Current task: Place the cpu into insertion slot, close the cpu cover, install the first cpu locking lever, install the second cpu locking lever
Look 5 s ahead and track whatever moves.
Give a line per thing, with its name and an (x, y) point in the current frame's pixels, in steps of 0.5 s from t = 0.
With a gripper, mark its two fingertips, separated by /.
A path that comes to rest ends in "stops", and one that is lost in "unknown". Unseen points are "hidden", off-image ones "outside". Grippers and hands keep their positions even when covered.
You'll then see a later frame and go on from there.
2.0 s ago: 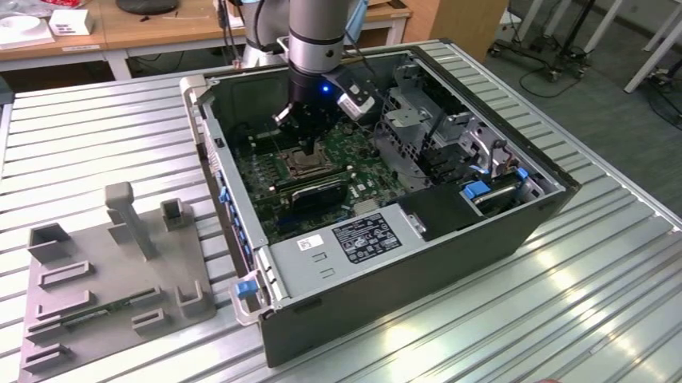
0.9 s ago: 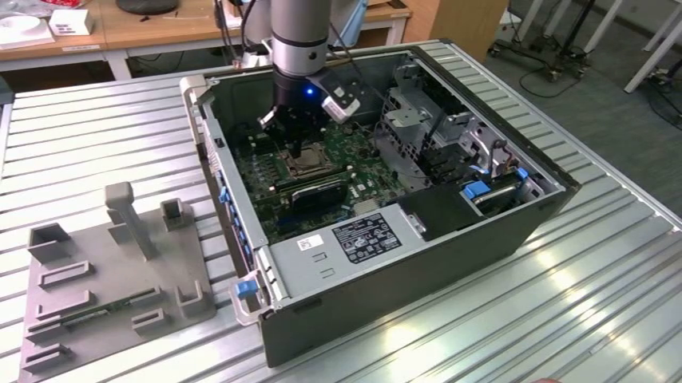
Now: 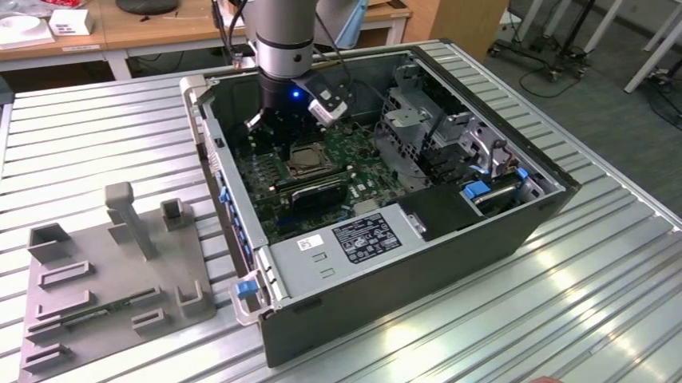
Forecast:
gripper: (286, 160)/(286, 160) (286, 160)/(286, 160) (286, 157)/(286, 157) (286, 151)/(286, 151) (286, 147)/(286, 147) (286, 144)/(286, 144) (285, 144)/(285, 144) (279, 146)/(279, 146) (274, 148)/(274, 148) stops

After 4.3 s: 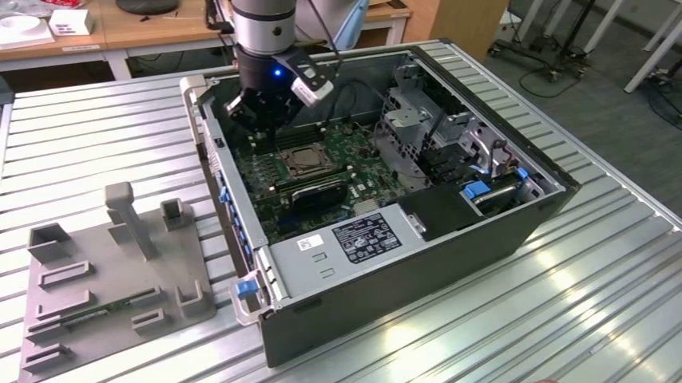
gripper: (272, 149)/(272, 149) (271, 147)/(270, 147) (269, 143)/(269, 144) (269, 141)/(269, 142) (268, 140)/(268, 140) (267, 138)/(266, 138) (266, 137)/(265, 137) (266, 137)/(265, 137) (269, 136)/(268, 136) (272, 135)/(272, 135) (276, 134)/(276, 135)

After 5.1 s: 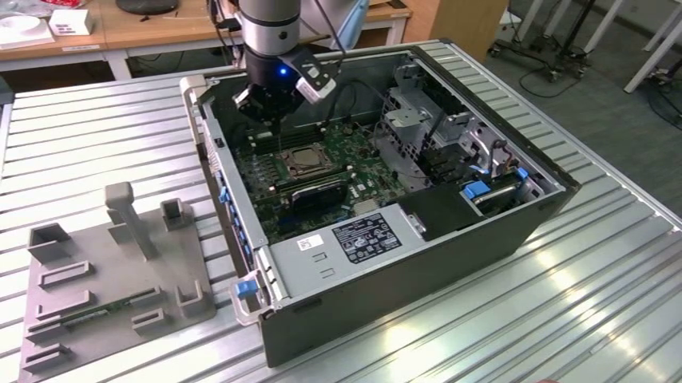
gripper: (277, 134)/(276, 134) (280, 134)/(280, 134) (284, 133)/(283, 133) (284, 133)/(284, 133) (284, 133)/(284, 133) (285, 134)/(285, 134) (286, 135)/(286, 135) (286, 135)/(286, 135) (288, 136)/(288, 136) stops

